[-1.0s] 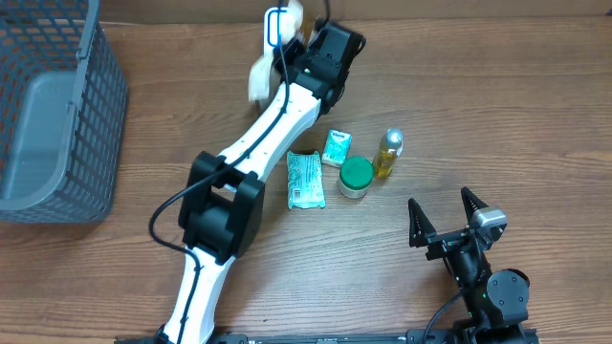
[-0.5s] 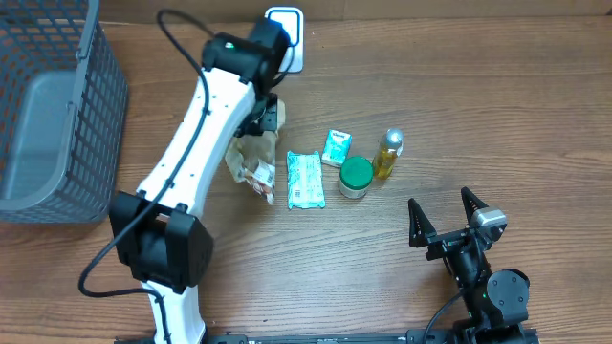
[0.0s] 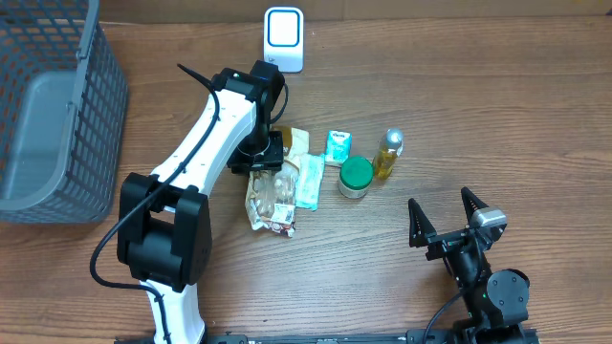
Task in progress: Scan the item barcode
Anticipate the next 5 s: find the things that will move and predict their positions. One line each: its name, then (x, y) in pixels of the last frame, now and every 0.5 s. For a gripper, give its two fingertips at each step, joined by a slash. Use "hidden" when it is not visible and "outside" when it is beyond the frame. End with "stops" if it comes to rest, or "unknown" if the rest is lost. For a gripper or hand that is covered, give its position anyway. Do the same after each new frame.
beige and brown snack pouch: (275, 181) (269, 199) stops
robot's left gripper: (251, 175)/(273, 174) (245, 177)/(290, 172) (244, 176)/(291, 171) (245, 176)/(291, 170) (230, 154)/(281, 148) (145, 178)/(212, 170) (111, 203)/(173, 187) (79, 175)/(151, 180) (88, 200)/(161, 212) (131, 186)/(190, 191) (156, 203)/(205, 198)

